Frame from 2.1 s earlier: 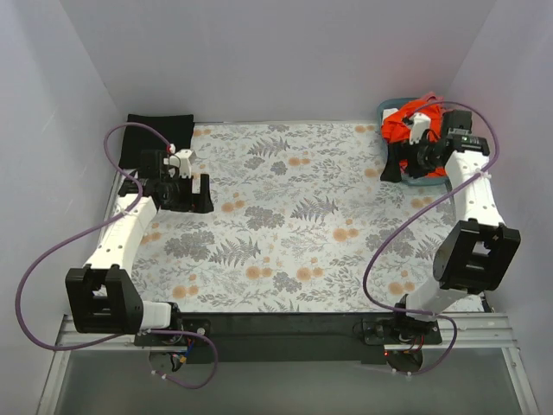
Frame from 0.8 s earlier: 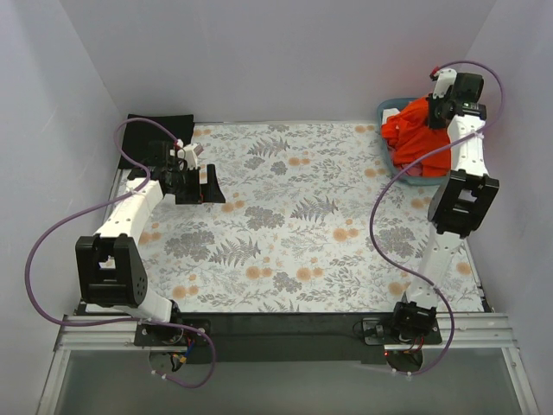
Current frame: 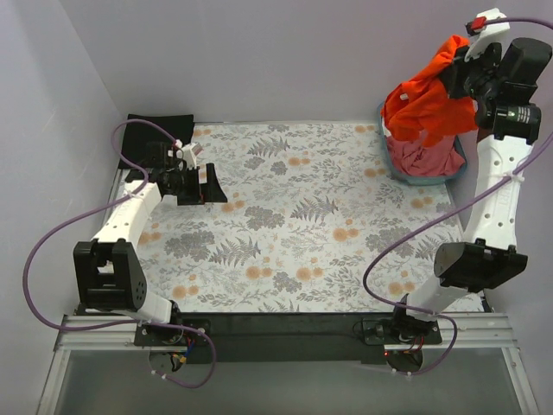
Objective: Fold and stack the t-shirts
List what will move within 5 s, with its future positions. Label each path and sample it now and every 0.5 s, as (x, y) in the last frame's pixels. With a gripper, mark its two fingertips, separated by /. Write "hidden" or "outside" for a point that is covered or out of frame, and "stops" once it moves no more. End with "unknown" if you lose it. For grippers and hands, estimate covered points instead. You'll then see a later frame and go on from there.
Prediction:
orange t-shirt: (429, 98) (320, 180) (292, 229) (292, 228) (293, 224) (295, 220) (318, 165) (325, 168) (311, 206) (297, 225) (296, 227)
robot's left gripper: (204, 202)/(227, 199) (186, 180)/(207, 177) (228, 237)/(239, 250) (238, 250)/(242, 268) (234, 248)/(236, 261) (230, 199)/(231, 201) (199, 125)/(201, 127) (133, 119)/(136, 121) (196, 171)/(197, 171) (154, 205)/(180, 204) (170, 213)/(193, 217)
robot's right gripper: (441, 70)/(441, 70) (337, 155)/(357, 136) (346, 241)/(357, 227) (342, 263)/(347, 251) (344, 269)/(349, 253) (358, 207)/(358, 207) (425, 101)/(425, 101) (551, 75)/(551, 75) (361, 87)/(364, 84) (332, 148)/(345, 126) (356, 215)/(363, 204)

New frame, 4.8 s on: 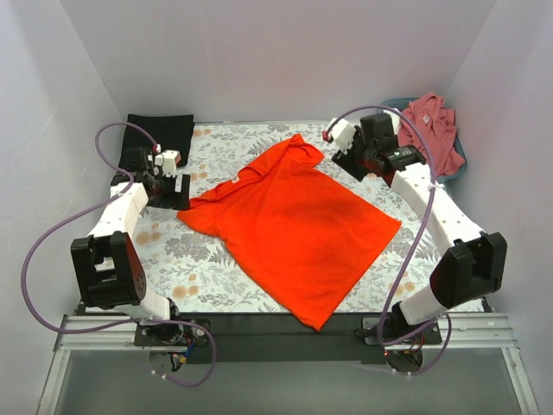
orange t-shirt: (296, 227) (296, 227) (310, 196) (314, 194) (314, 194) (314, 194) (314, 194) (314, 194) (312, 193) (306, 191) (303, 189)
robot's left gripper: (165, 204)/(189, 207) (173, 221)/(194, 226) (184, 205)/(203, 208) (201, 219)/(217, 228) (216, 229)/(229, 242) (215, 237)/(222, 244) (215, 243)/(216, 244) (222, 221)/(231, 232) (220, 237)/(221, 238) (229, 194)/(230, 195) (217, 189)/(230, 194)
robot's right gripper: (351, 168)/(363, 152) (361, 218)/(367, 210) (370, 161)/(377, 154) (358, 185)/(368, 171) (371, 260)/(379, 246) (380, 260)/(386, 248) (387, 252)/(387, 252) (386, 247)/(386, 247) (388, 248)/(388, 248) (391, 235)/(391, 235) (385, 220)/(385, 220)

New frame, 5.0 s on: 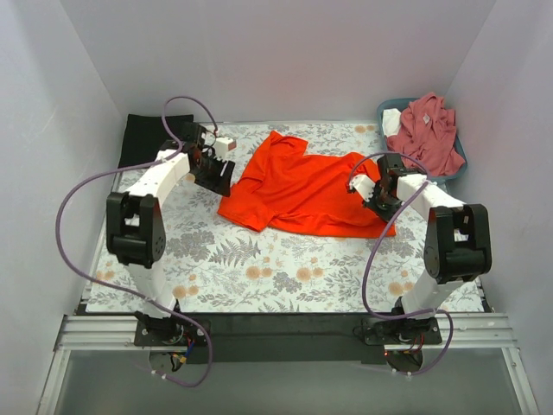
orange t-shirt: (303, 189) (303, 189) (303, 189) (300, 178) (290, 197) (286, 204) (286, 205) (284, 203) (278, 173) (280, 160) (283, 160)
robot's left gripper: (217, 190)/(230, 195) (219, 209)/(232, 211) (225, 210)/(226, 210) (199, 159)/(201, 159) (202, 219)/(203, 219) (198, 245)/(205, 246) (198, 252)/(207, 253) (202, 236)/(203, 236) (160, 151)/(163, 151) (97, 94)/(101, 94) (149, 65)/(151, 64)
robot's right gripper: (385, 221)/(385, 221) (386, 223)/(386, 223) (386, 225)/(386, 225) (393, 194)/(393, 194) (387, 210)/(387, 210) (386, 226)/(386, 226) (386, 225)/(386, 225) (388, 224)/(388, 224) (406, 167)/(406, 167) (470, 86)/(470, 86) (405, 66)/(405, 66)

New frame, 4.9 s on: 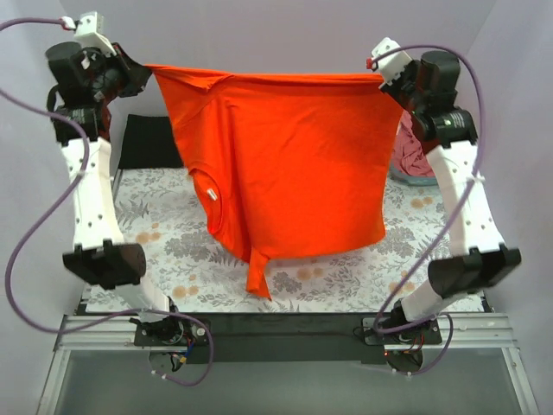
orange t-shirt: (285, 165) (270, 123) (262, 125) (260, 139) (269, 184) (273, 204) (274, 207) stops
robot's left gripper: (145, 68)/(147, 68) (118, 6)/(121, 5) (178, 162)/(179, 161) (165, 149)/(167, 149) (170, 226)/(171, 227) (159, 231)/(174, 243) (224, 254)/(226, 259) (230, 278)/(231, 284) (235, 233)/(240, 243) (217, 219)/(224, 226) (211, 218)/(218, 223)
robot's right gripper: (408, 77)/(408, 77) (417, 14)/(417, 14) (363, 129)/(363, 129) (371, 136)/(371, 136) (383, 200)/(383, 200) (386, 226)/(391, 211) (375, 229)/(376, 228) (372, 240)/(378, 232) (371, 231)/(375, 226) (370, 236)/(373, 231) (371, 234)/(371, 234)

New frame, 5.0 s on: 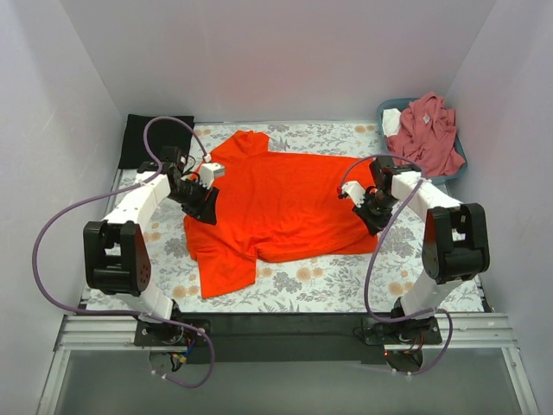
robot's left gripper: (209, 218)/(216, 222) (203, 220)/(208, 223) (225, 268)/(227, 273) (219, 283)/(220, 288) (219, 215)/(223, 220) (199, 224)/(205, 227) (182, 233)/(190, 235) (187, 133)/(199, 134) (207, 151)/(219, 149) (213, 148)/(225, 146) (218, 146)/(230, 144)
robot's right gripper: (372, 233)/(372, 233) (388, 271)/(389, 269) (374, 237)/(379, 227) (369, 241)/(374, 234) (369, 234)/(375, 227) (367, 229)/(373, 222) (369, 231)/(375, 224) (369, 157)/(378, 150) (364, 160)/(372, 155) (363, 157)/(371, 153) (362, 163)/(368, 161)

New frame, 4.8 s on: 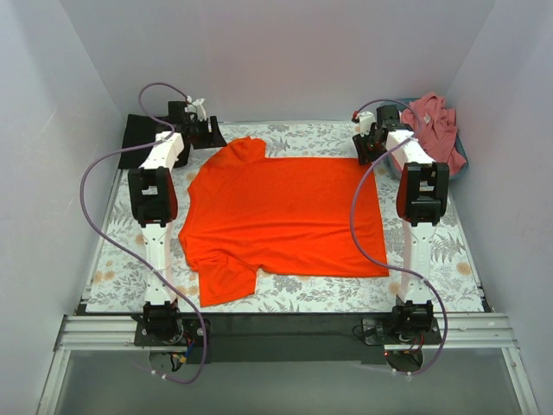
orange t-shirt: (277, 219) (277, 219) (277, 219) (277, 219) (277, 219) (276, 221) (277, 226) (277, 232) stops
robot's left gripper: (215, 146)/(227, 145) (222, 147)/(234, 146) (229, 146)/(237, 147) (232, 146)/(233, 147) (218, 130)/(220, 131) (212, 151)/(214, 151) (207, 168)/(209, 169) (206, 187)/(207, 188) (203, 207)/(208, 208) (195, 178)/(206, 180) (200, 189)/(209, 190)
robot's right gripper: (361, 164)/(369, 160) (364, 162)/(364, 162) (364, 162)/(364, 162) (366, 165)/(366, 165) (369, 162)/(369, 162) (371, 170)/(371, 170) (373, 171)/(373, 171) (372, 182)/(372, 182) (372, 194)/(378, 188) (373, 180)/(381, 172) (371, 194)/(376, 189)

